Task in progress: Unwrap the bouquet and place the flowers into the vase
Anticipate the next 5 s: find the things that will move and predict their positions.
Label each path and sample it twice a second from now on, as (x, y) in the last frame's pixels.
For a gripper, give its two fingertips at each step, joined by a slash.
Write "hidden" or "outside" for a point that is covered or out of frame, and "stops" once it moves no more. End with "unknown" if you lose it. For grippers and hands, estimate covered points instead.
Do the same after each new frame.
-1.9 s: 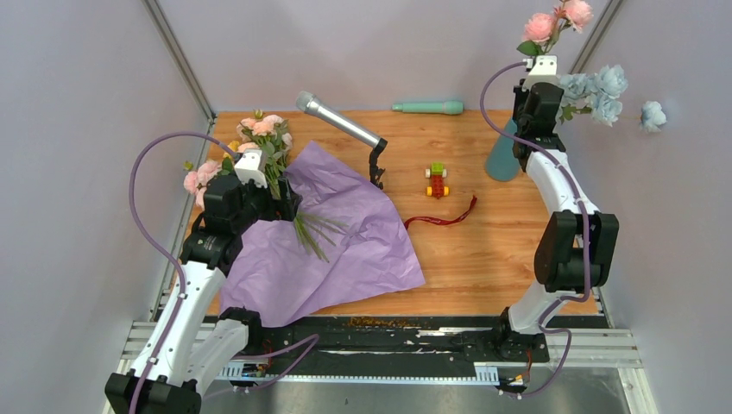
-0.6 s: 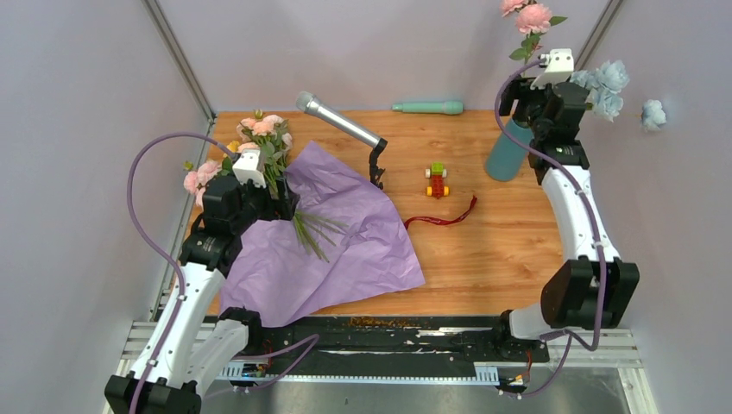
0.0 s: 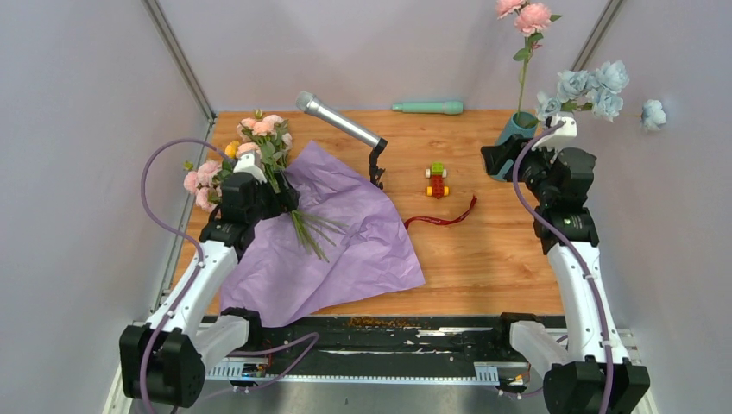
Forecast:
pink peony stem with bud: (244, 193) (244, 193) (244, 193) (244, 193) (244, 192) (244, 191) (246, 183) (242, 167) (270, 140) (342, 114) (379, 126)
robot's left gripper: (271, 200)/(297, 193) (271, 210)/(280, 200) (270, 206)/(274, 200) (271, 205)/(274, 201) (273, 203)/(276, 199) (276, 199)/(278, 196) (279, 196)/(279, 196) (271, 190)/(271, 190) (299, 183)/(299, 183) (357, 179)/(357, 179) (373, 201)/(373, 201)
robot's right gripper: (484, 147)/(507, 148) (475, 163)/(497, 163) (474, 167)/(496, 167) (473, 168)/(495, 168) (473, 169)/(494, 169) (472, 169)/(494, 169) (472, 169)/(493, 169) (471, 172)/(493, 172) (459, 178)/(479, 175) (415, 192)/(428, 179) (387, 187)/(395, 170)

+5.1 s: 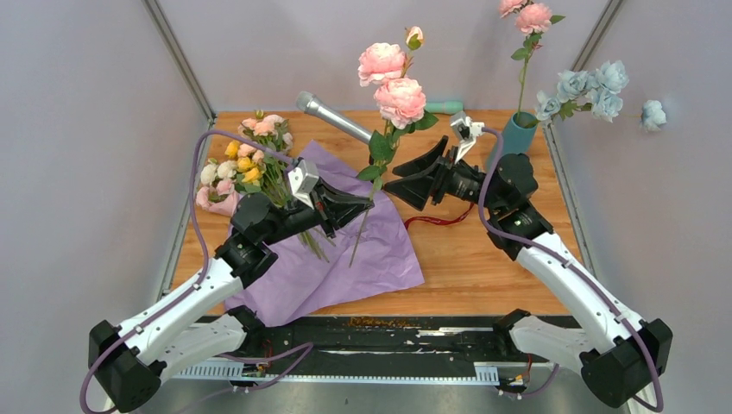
pink peony stem with bud: (388, 129) (390, 130) (392, 130) (468, 96) (541, 65) (563, 43) (562, 41) (553, 53) (544, 66) stops
robot's left gripper: (374, 202)/(374, 202) (378, 203)/(378, 203) (377, 199)/(380, 205) (317, 159)/(344, 169) (278, 155)/(309, 157) stops
robot's right gripper: (384, 185)/(392, 169) (369, 189)/(371, 182) (372, 182)/(373, 181) (437, 141)/(438, 141) (517, 99)/(519, 99) (564, 47)/(566, 47) (561, 52)/(563, 52) (546, 73)/(547, 73) (529, 102)/(531, 102) (523, 109)/(529, 110) (517, 113)/(533, 115)

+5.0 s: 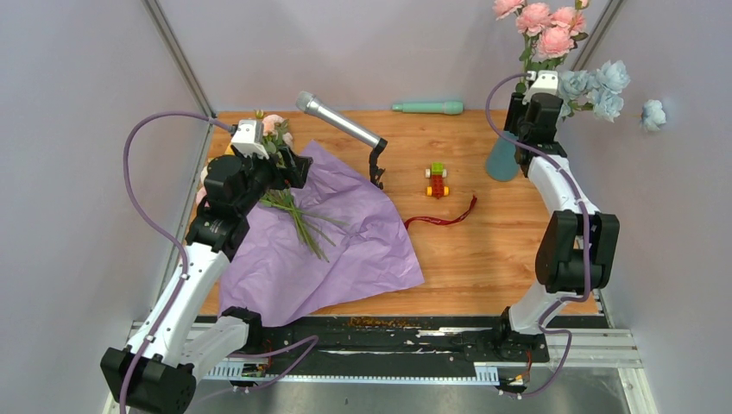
peach rose stem: (274, 173) (274, 173) (274, 173) (274, 173) (274, 173) (274, 173) (275, 173) (275, 173) (276, 173) (272, 165) (267, 153)
robot's left gripper: (280, 155)/(310, 158) (280, 156)/(310, 158) (263, 165)/(294, 160) (267, 210)/(288, 201) (286, 219)/(294, 216) (292, 215)/(298, 213) (295, 217)/(299, 215) (297, 217)/(301, 215) (300, 216)/(302, 215) (300, 212)/(300, 212) (291, 199)/(291, 199)
robot's right gripper: (516, 114)/(533, 116) (516, 109)/(539, 112) (499, 138)/(521, 142) (483, 174)/(502, 177) (478, 181)/(497, 184) (477, 181)/(496, 184) (477, 182)/(496, 186) stops

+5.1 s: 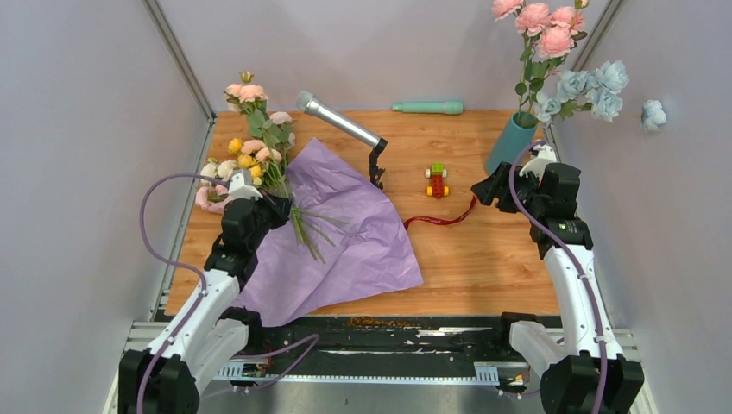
peach rose stem: (267, 151) (294, 108) (372, 118) (414, 135) (414, 137) (438, 122) (498, 90) (570, 51) (580, 27) (577, 30) (573, 44)
robot's left gripper: (291, 198)/(291, 198) (307, 194)/(307, 194) (371, 227)/(371, 227) (380, 232)/(380, 232) (379, 232)/(379, 232) (361, 217)/(383, 235) (290, 179)/(321, 186) (253, 193)/(287, 194) (249, 198)/(284, 199) stops
robot's right gripper: (473, 187)/(492, 190) (440, 194)/(457, 190) (390, 198)/(399, 184) (392, 175)/(397, 169) (391, 171)/(392, 171) (404, 171)/(405, 171) (471, 124)/(473, 124) (547, 69)/(549, 70) (571, 48)/(574, 48) (570, 47)/(573, 47) (560, 68)/(562, 69)

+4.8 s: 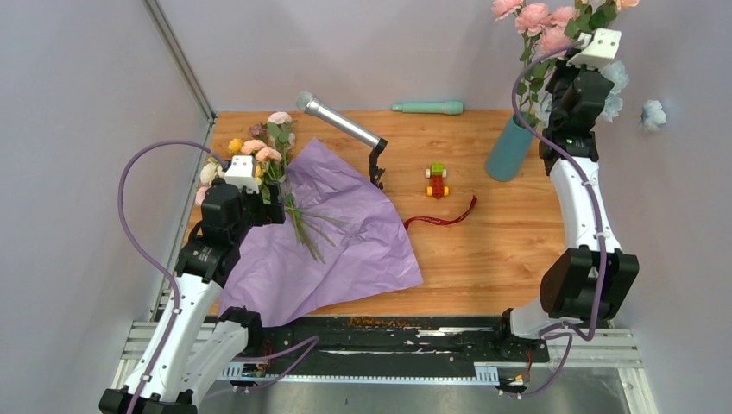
peach rose stem: (576, 37) (570, 53) (565, 66) (562, 75) stops
robot's left gripper: (248, 197)/(282, 198) (248, 197)/(282, 198) (248, 197)/(282, 198) (248, 197)/(282, 198) (248, 198)/(282, 199) (248, 199)/(282, 200) (271, 215)/(300, 210) (295, 227)/(308, 215) (301, 218)/(308, 207) (307, 217)/(312, 208) (310, 213)/(312, 208)
robot's right gripper: (569, 56)/(572, 57) (551, 81)/(553, 82) (540, 92)/(546, 93) (529, 94)/(549, 97) (521, 93)/(551, 96) (515, 96)/(550, 99) (484, 155)/(510, 154) (470, 181)/(493, 178) (469, 183)/(490, 180) stops

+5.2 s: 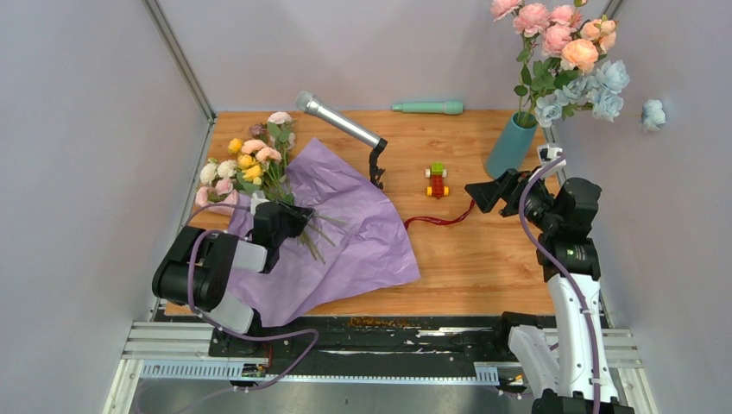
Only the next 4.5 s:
pale pink rose stem with green bud: (258, 202) (249, 178) (227, 161) (276, 159) (327, 158) (371, 156) (369, 155) (379, 152) (435, 101) (501, 63)
robot's left gripper: (310, 211)/(312, 208) (307, 199)/(307, 199) (294, 192)/(294, 192) (316, 190)/(316, 190) (373, 240)/(373, 240) (381, 247)/(381, 247) (381, 247)/(381, 247) (371, 233)/(385, 256) (331, 192)/(354, 210) (283, 187)/(315, 197)
robot's right gripper: (467, 185)/(489, 183) (467, 186)/(488, 184) (463, 189)/(484, 186) (429, 203)/(445, 194) (386, 210)/(395, 195) (371, 206)/(375, 197) (367, 202)/(368, 201) (374, 199)/(376, 197) (424, 147)/(427, 146) (495, 87)/(498, 88)

